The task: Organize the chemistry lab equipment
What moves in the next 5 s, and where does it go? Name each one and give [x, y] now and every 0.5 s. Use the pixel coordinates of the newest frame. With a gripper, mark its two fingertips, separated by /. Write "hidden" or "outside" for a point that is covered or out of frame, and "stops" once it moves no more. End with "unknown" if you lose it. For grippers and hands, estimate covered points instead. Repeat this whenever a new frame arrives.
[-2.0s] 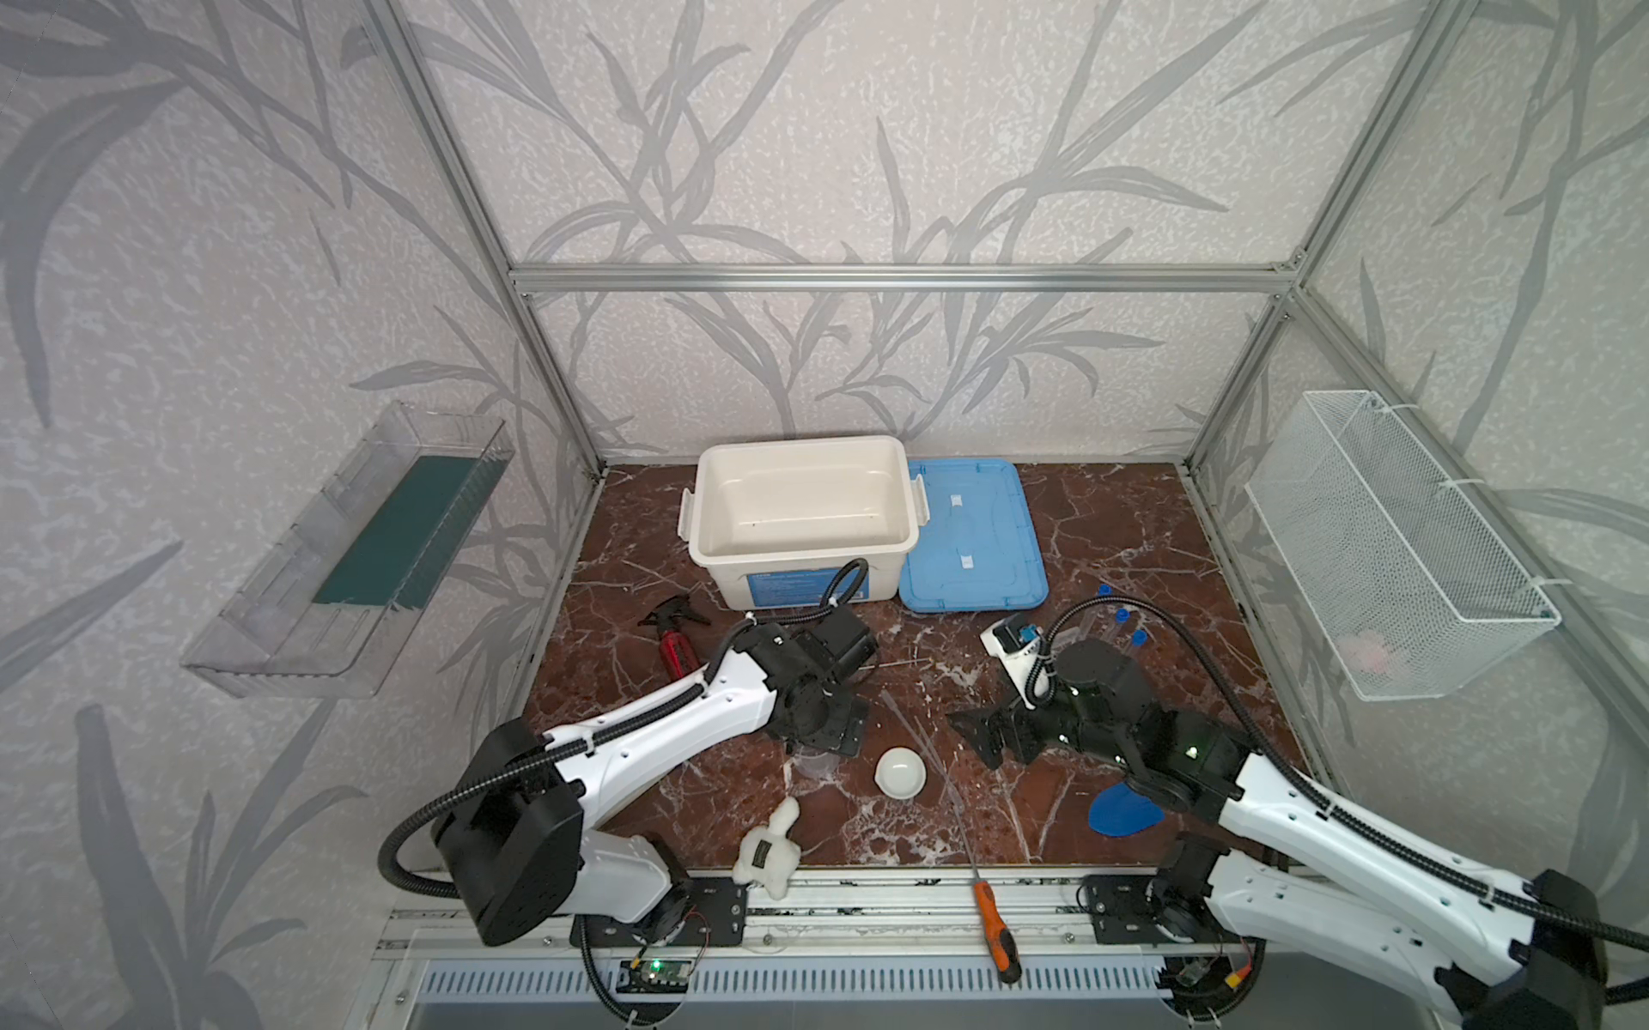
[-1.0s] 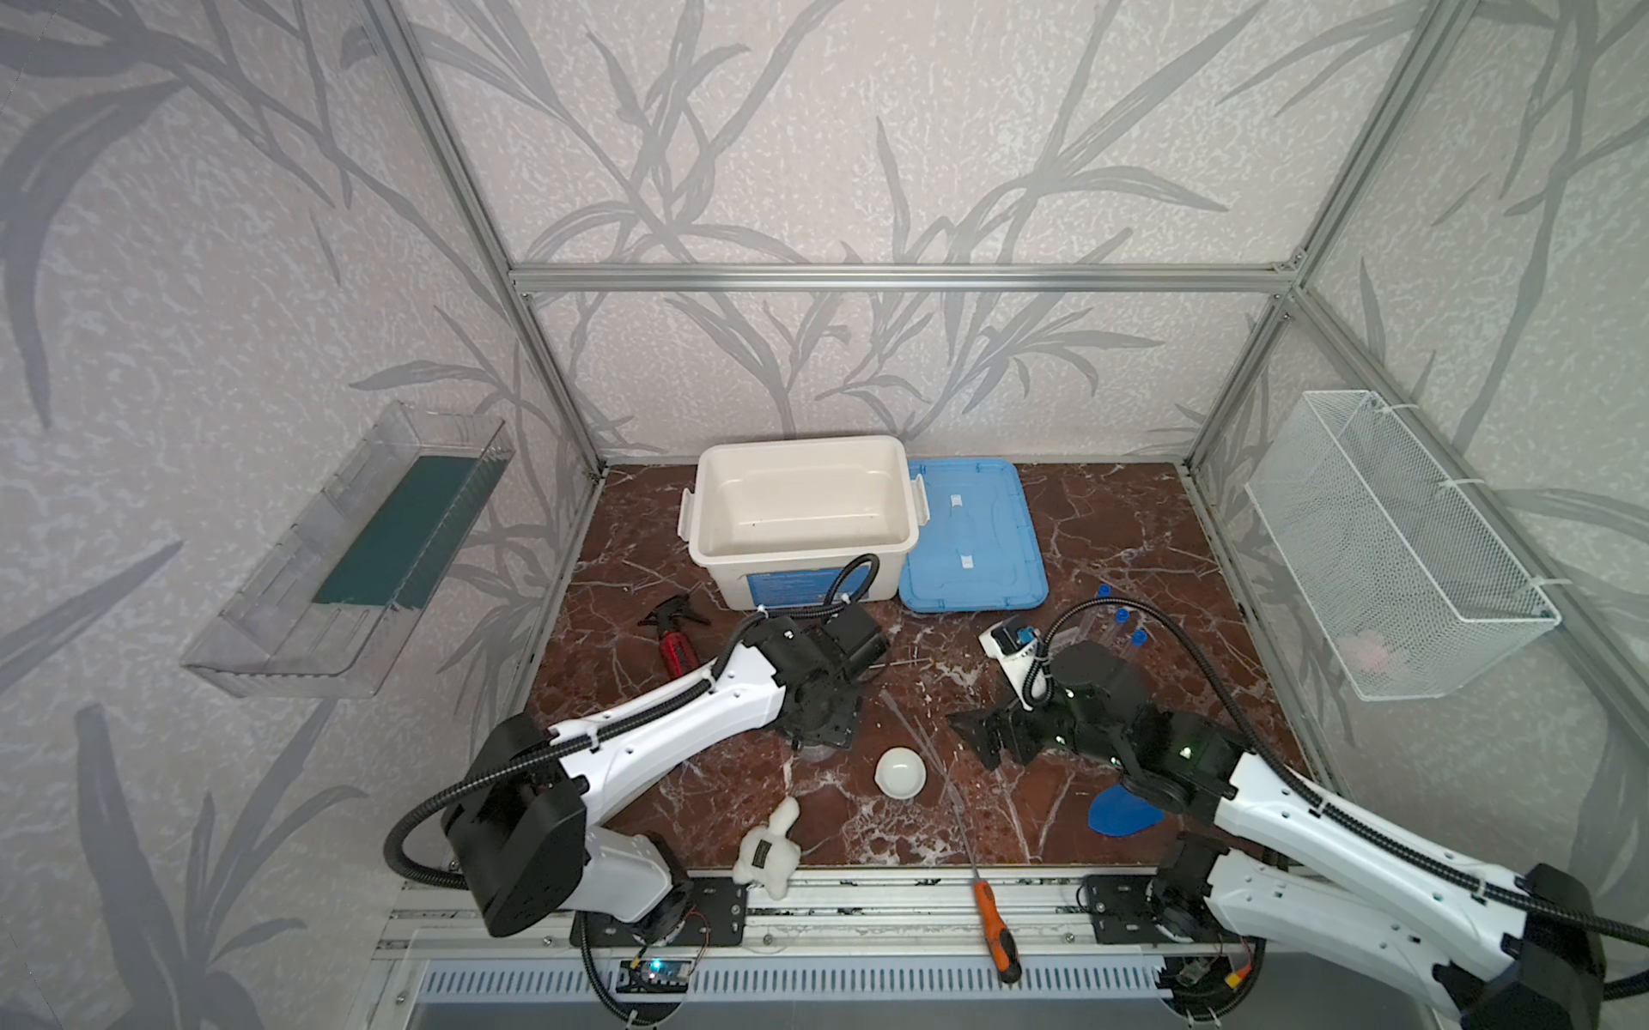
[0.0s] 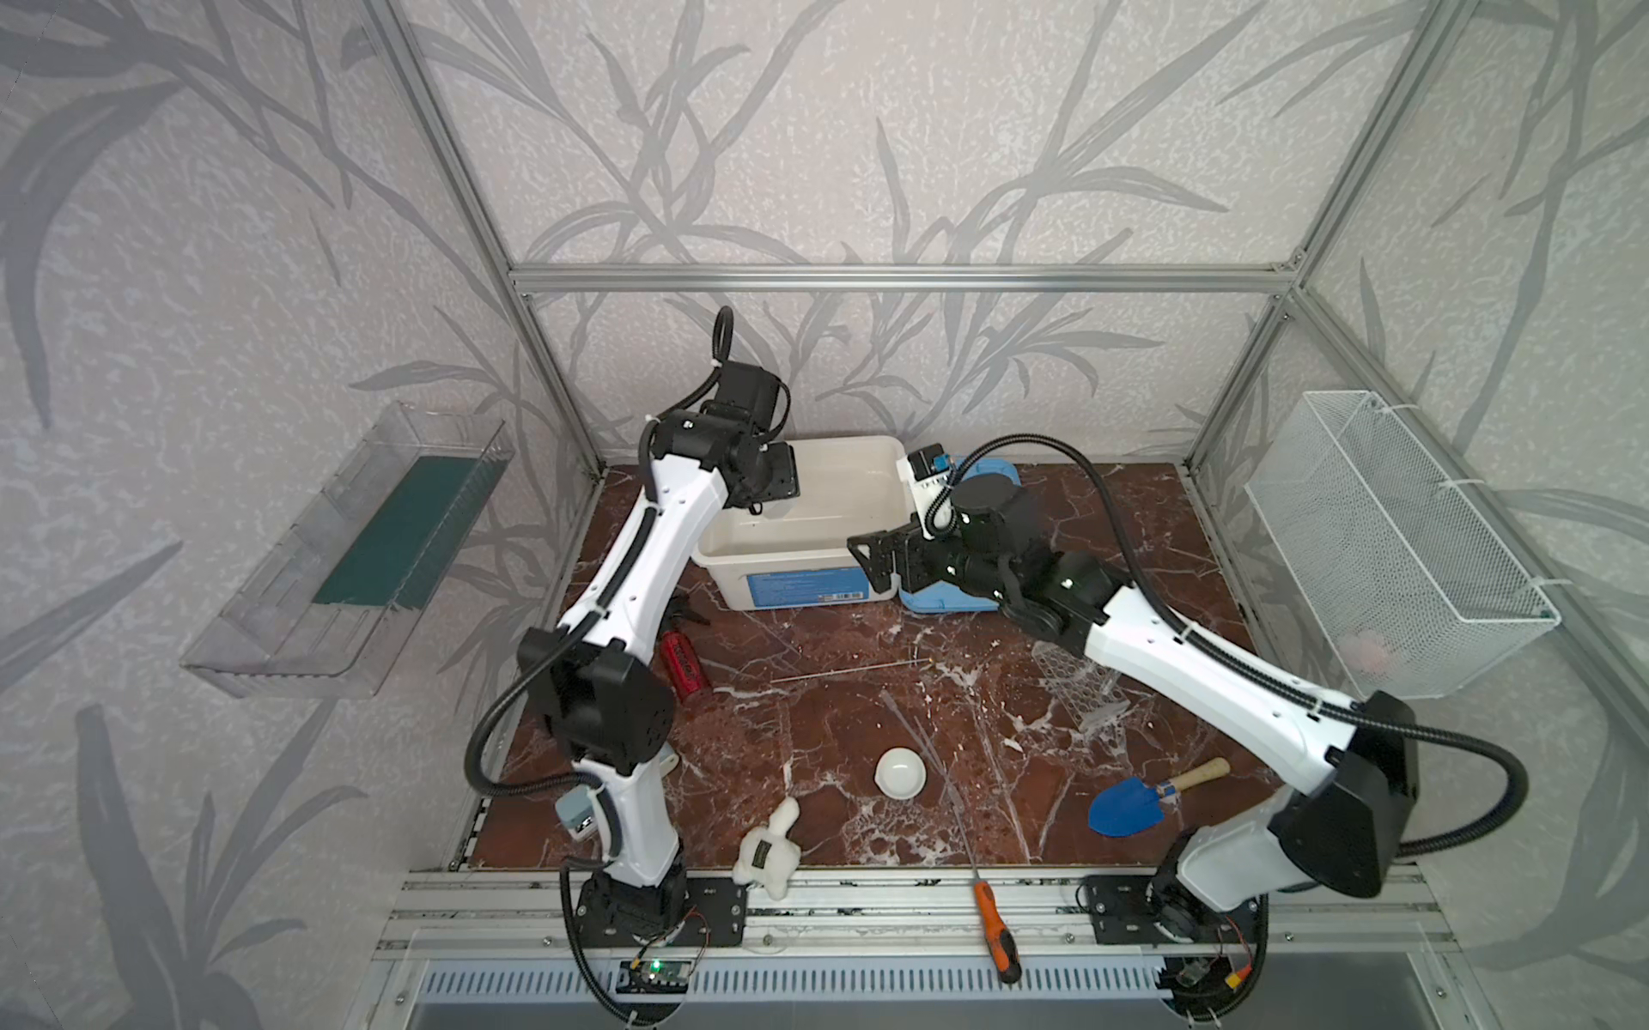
robot's left gripper: [745, 489]/[789, 482] [746, 498]/[784, 491] [753, 515]/[790, 508] [789, 532]/[827, 526] [787, 534]/[833, 526] [782, 536]/[837, 527] [776, 491]/[835, 481] [774, 477]/[840, 471] [807, 591]/[874, 607] [871, 723]/[927, 762] [875, 741]/[928, 781]
robot's right gripper: [851, 541]/[911, 518] [808, 535]/[866, 514] [797, 521]/[854, 499] [825, 540]/[881, 521] [829, 531]/[884, 513] [833, 533]/[889, 517] [845, 526]/[902, 509] [879, 548]/[935, 524] [953, 674]/[1004, 639] [984, 711]/[1038, 682] [987, 710]/[1043, 687]

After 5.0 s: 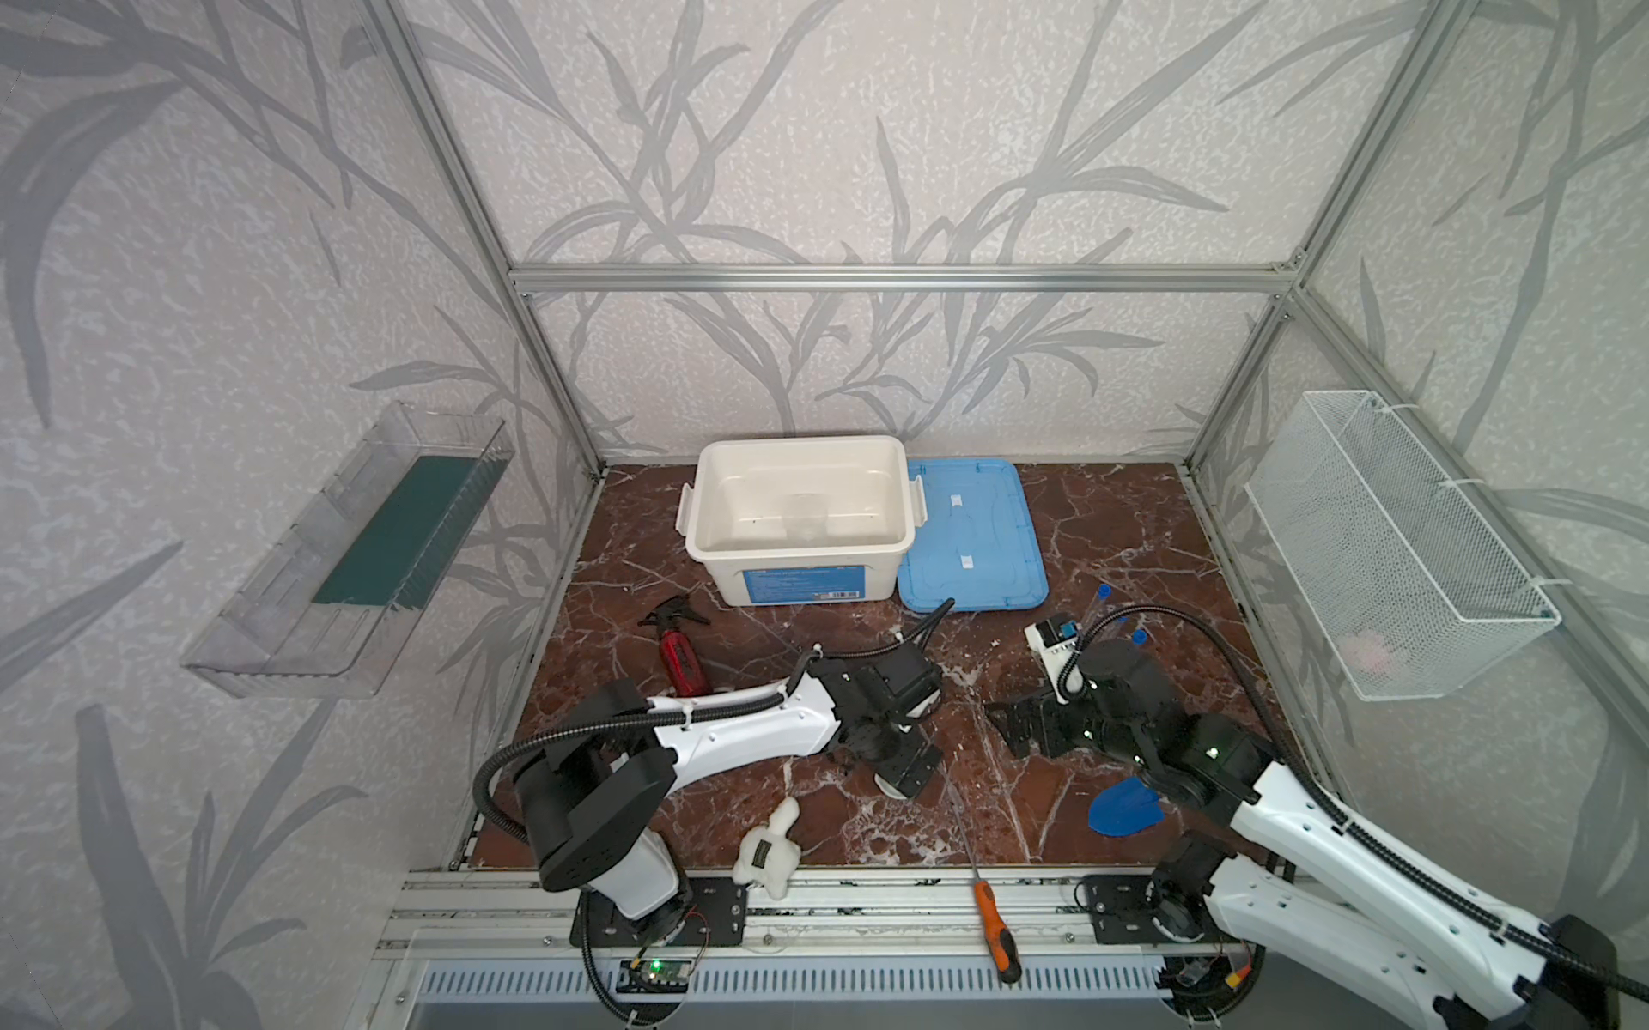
robot's left gripper: [875, 741]/[928, 781] [874, 756]/[921, 794] [876, 758]/[920, 797] [881, 752]/[919, 787] [883, 753]/[916, 782] [871, 735]/[908, 757] [839, 628]/[881, 641] [778, 503]/[822, 505] [752, 483]/[794, 484] [737, 520]/[775, 523] [742, 542]/[778, 546]
robot's right gripper: [987, 710]/[1043, 687] [985, 707]/[1043, 686] [981, 710]/[1039, 690] [975, 710]/[1034, 689] [971, 707]/[1029, 687] [968, 702]/[1025, 680] [938, 662]/[990, 634] [874, 550]/[927, 527] [838, 510]/[891, 494] [819, 518]/[870, 503] [814, 510]/[865, 495]

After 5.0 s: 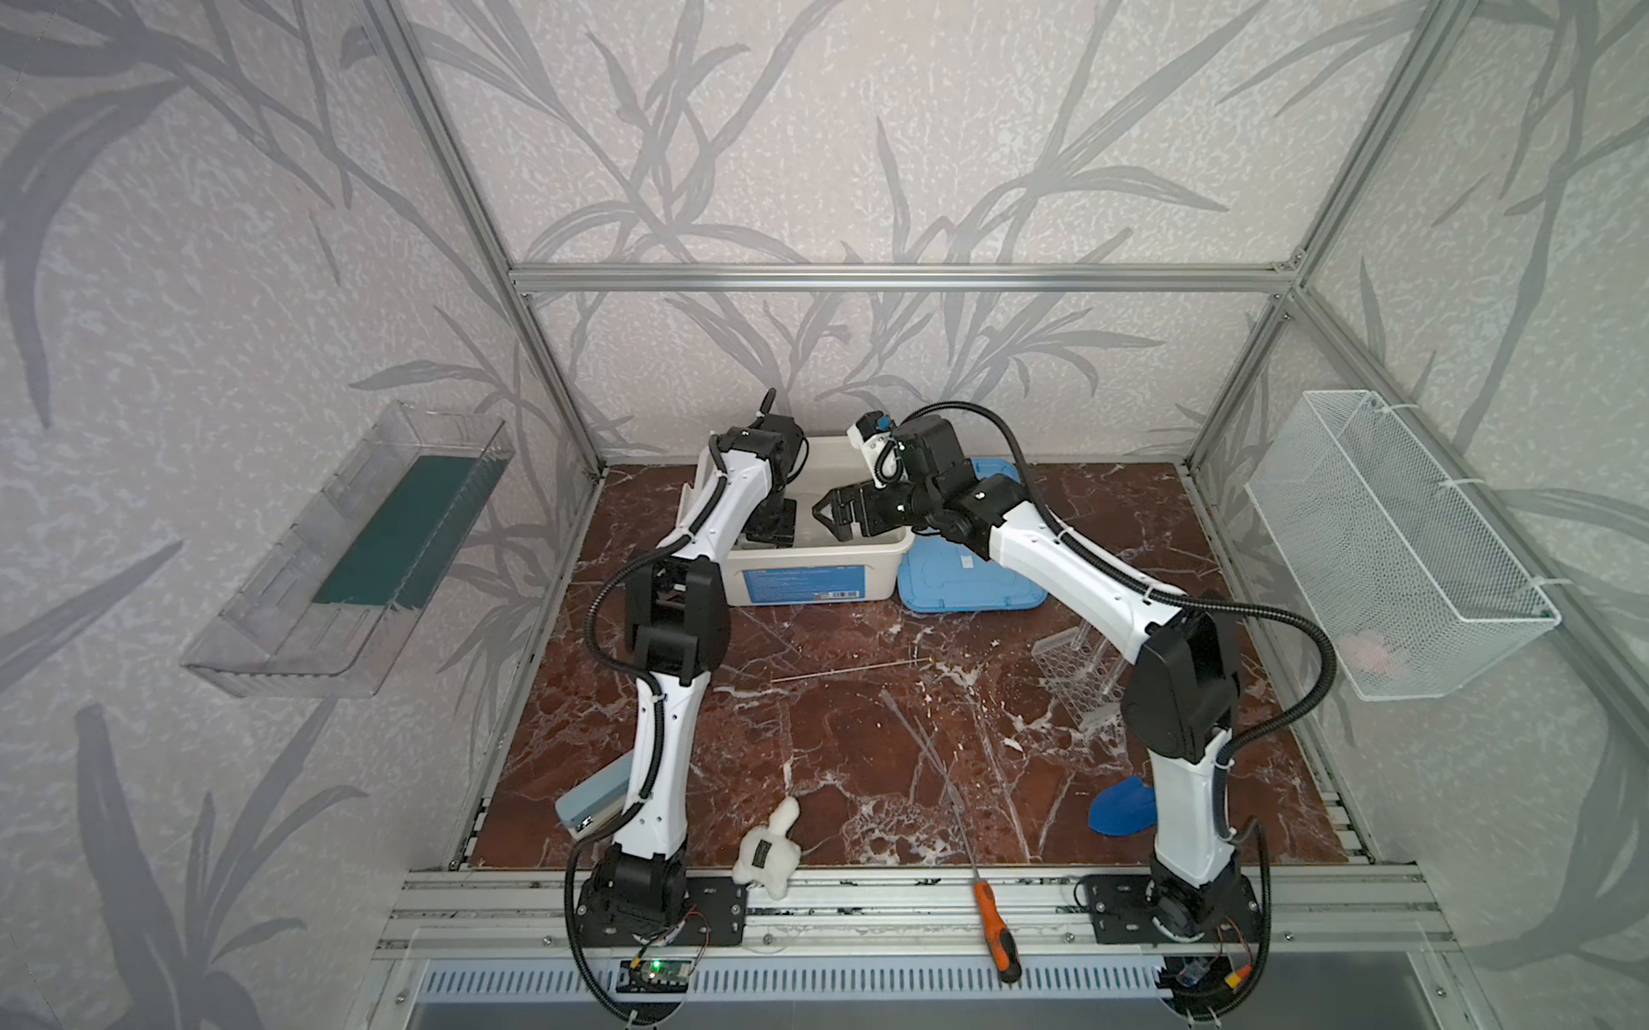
robot's left gripper: [742, 542]/[778, 546] [743, 557]/[779, 559] [749, 566]/[784, 567] [748, 570]/[791, 569] [740, 567]/[795, 565] [735, 524]/[795, 520] [779, 487]/[842, 499] [858, 558]/[894, 602] [867, 632]/[891, 677] [859, 646]/[876, 678] [858, 659]/[869, 676]
robot's right gripper: [814, 510]/[865, 495] [813, 511]/[864, 496] [813, 511]/[864, 496] [815, 513]/[867, 499] [816, 514]/[867, 500] [837, 500]/[889, 486] [906, 528]/[958, 512] [970, 600]/[1022, 580] [985, 660]/[1030, 625] stops

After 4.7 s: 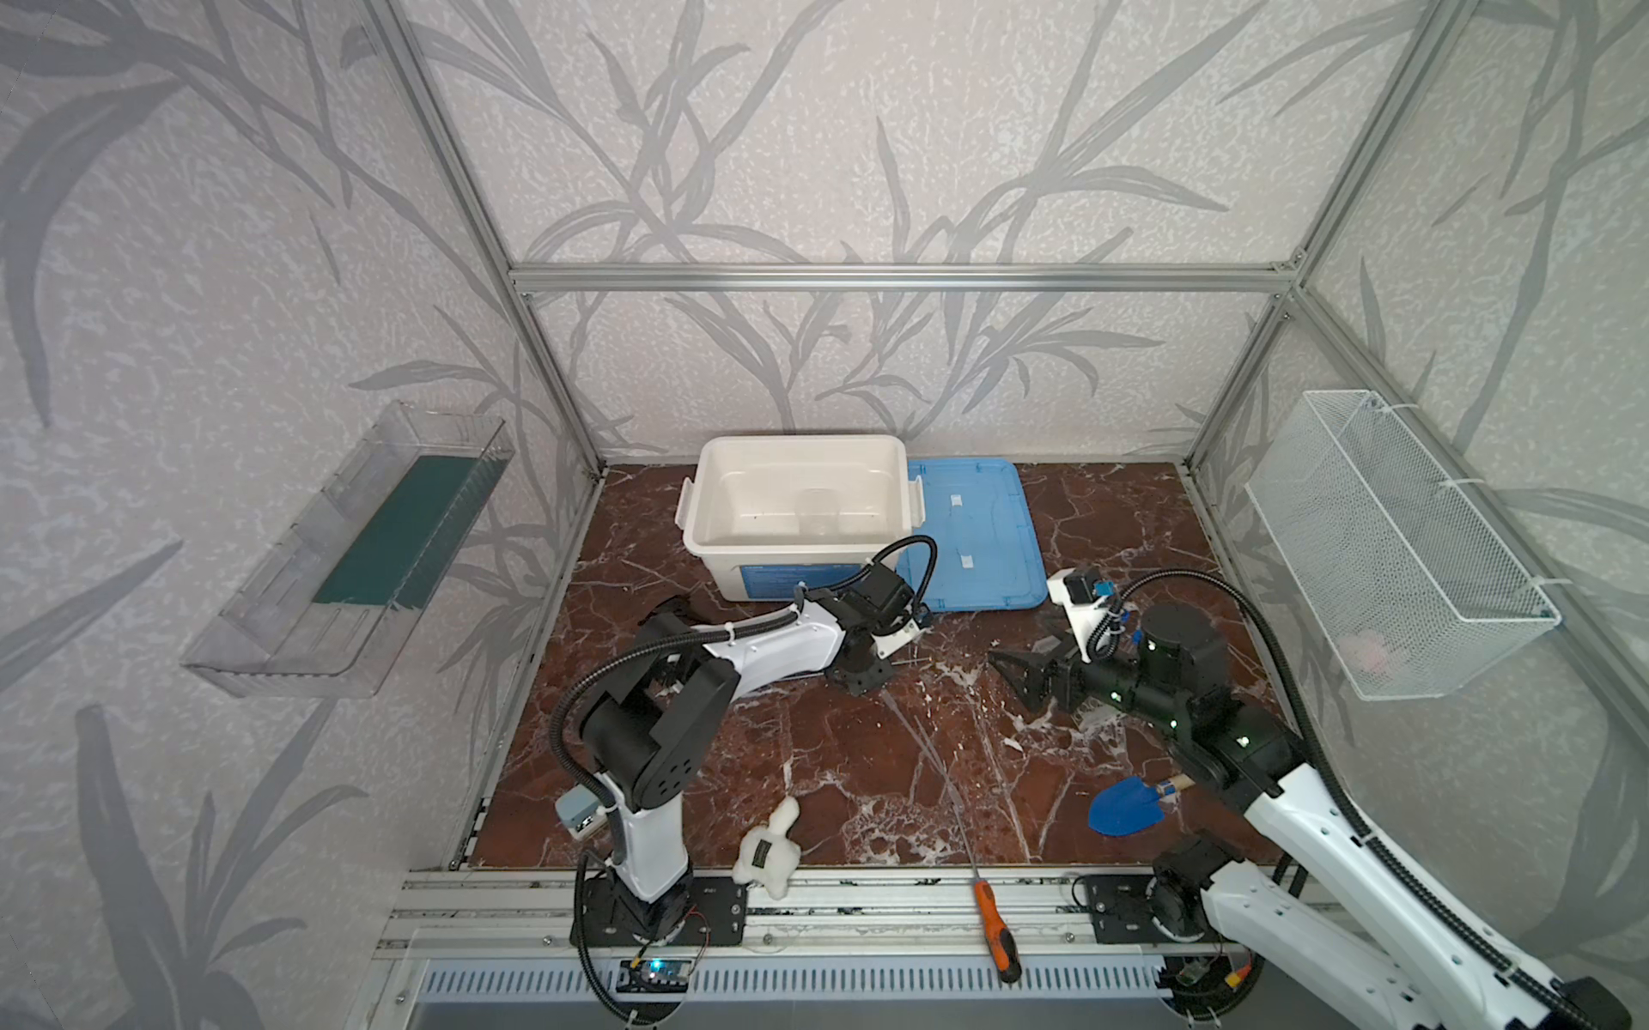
long thin metal spatula: [814, 677] [814, 677] [829, 688] [844, 669] [858, 644] hidden [801, 494] [814, 510] [814, 526] [814, 539] [814, 541]
robot's left gripper: [856, 651]/[871, 677] [862, 660]/[872, 676] [862, 675]/[863, 677] [871, 672]/[872, 673] [888, 608]/[889, 609] [831, 489]/[832, 490] [815, 493]/[816, 495] [815, 510]/[815, 511] [821, 544]/[821, 545] [828, 545]/[829, 546] [827, 561]/[827, 562]
robot's right gripper: [991, 655]/[1036, 619] [991, 654]/[1038, 618] [993, 651]/[1042, 616] [995, 649]/[1045, 615] [1010, 630]/[1065, 602] [989, 582]/[1044, 554] [972, 563]/[1025, 538] [983, 558]/[1035, 537] [984, 568]/[1037, 549] stops

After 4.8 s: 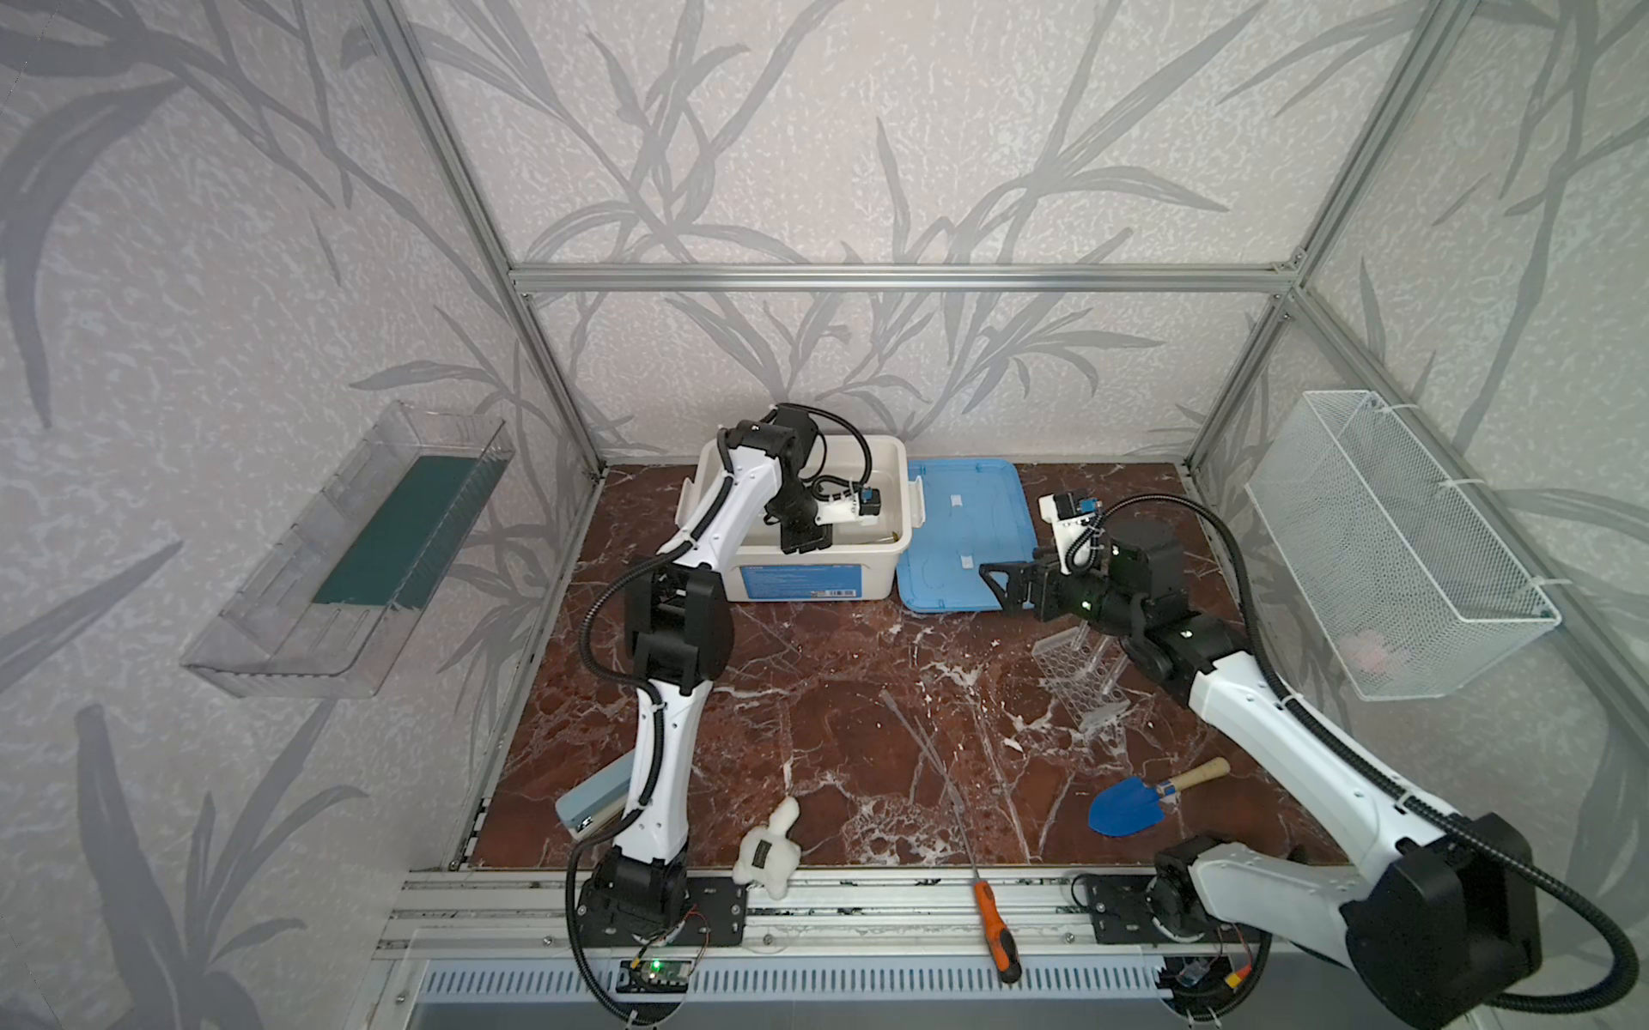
robot's left gripper: [831, 552]/[831, 554] [822, 558]/[822, 559] [814, 556]/[814, 557] [812, 564]/[812, 565] [810, 545]/[815, 565] [803, 500]/[821, 549] [819, 399]/[865, 447] [859, 455]/[912, 461] [833, 621]/[890, 606] [856, 682]/[894, 663] [872, 695]/[899, 676]
robot's right gripper: [982, 568]/[1032, 553] [981, 569]/[1031, 554] [976, 574]/[1026, 561] [973, 574]/[1023, 561] [973, 575]/[1022, 562] [979, 579]/[1028, 565] [993, 592]/[1046, 577] [984, 615]/[1034, 600] [982, 628]/[1033, 613] [986, 639]/[1038, 624] [986, 644]/[1037, 629]

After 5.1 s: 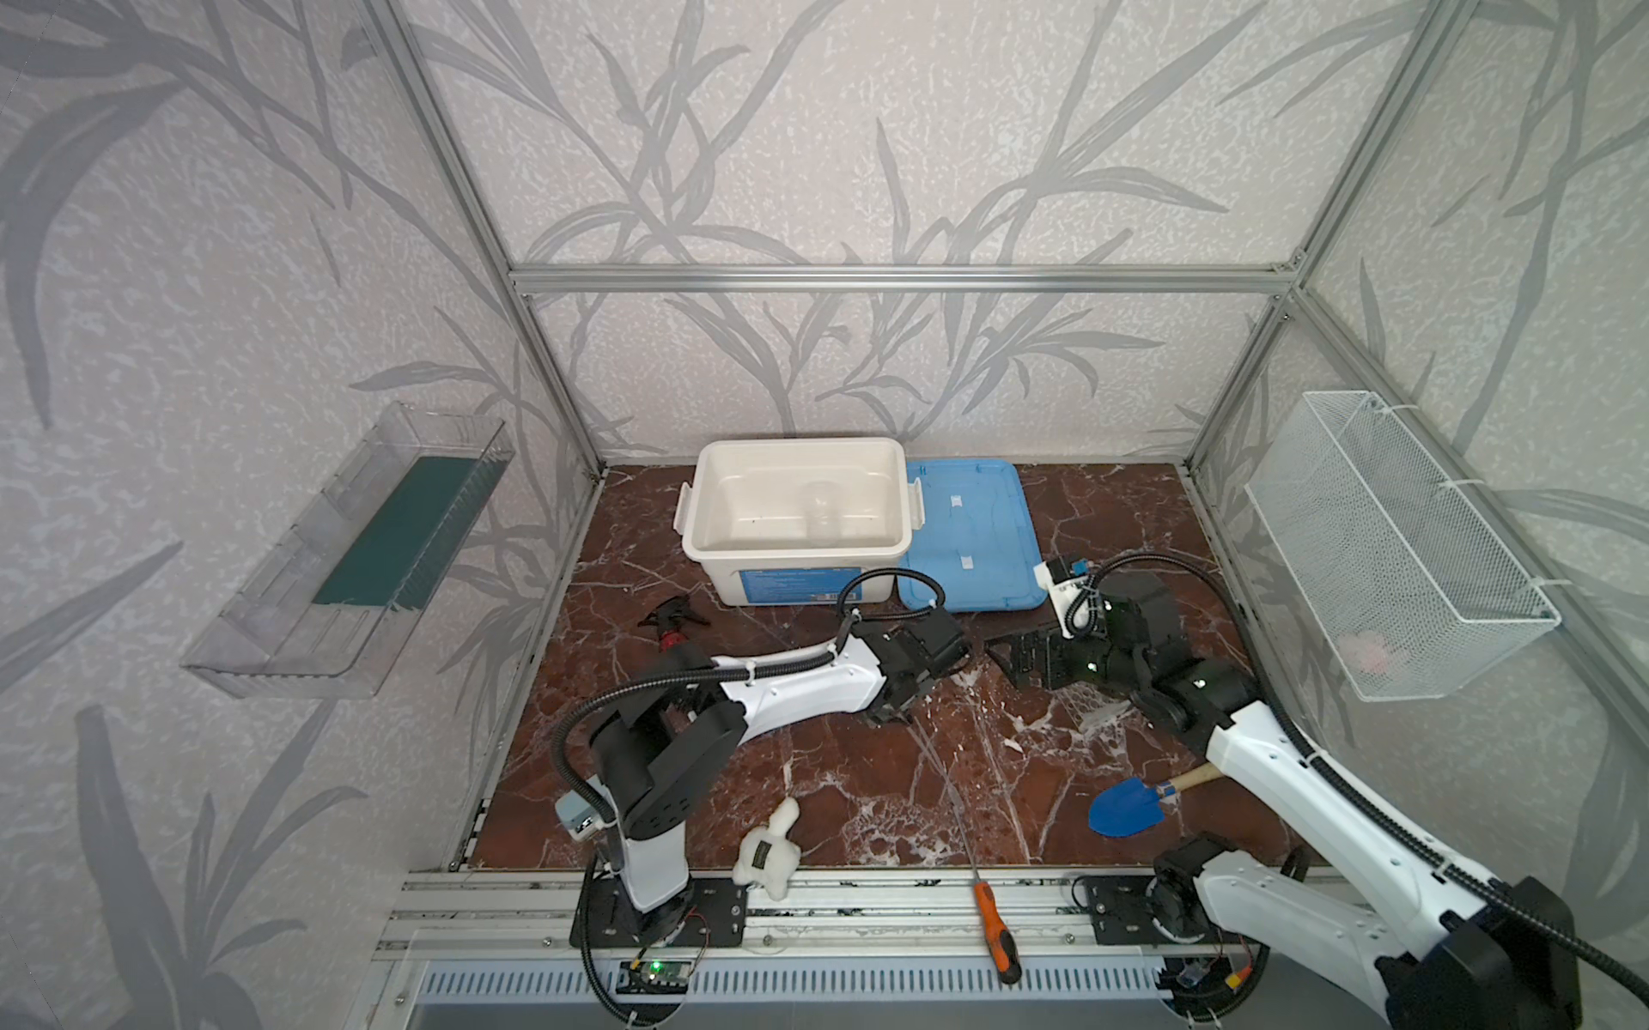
clear plastic pipette: [910, 729] [910, 729] [910, 729] [903, 724] [870, 670] [856, 515] [849, 491] [864, 506] hidden hidden hidden
robot's left gripper: [877, 698]/[902, 680] [878, 703]/[896, 689] [879, 707]/[889, 699] [879, 698]/[880, 697] [848, 622]/[849, 621] [841, 457]/[843, 456] [846, 440]/[848, 440] [871, 476]/[872, 475] [879, 496]/[880, 495] [880, 522]/[883, 521] [876, 531]/[887, 527]
robot's right gripper: [986, 645]/[1038, 630] [987, 646]/[1039, 631] [990, 644]/[1043, 629] [990, 646]/[1044, 631] [990, 638]/[1043, 622] [946, 554]/[989, 538] [906, 496]/[947, 492] [887, 503]/[928, 502] [878, 503]/[917, 502] stops

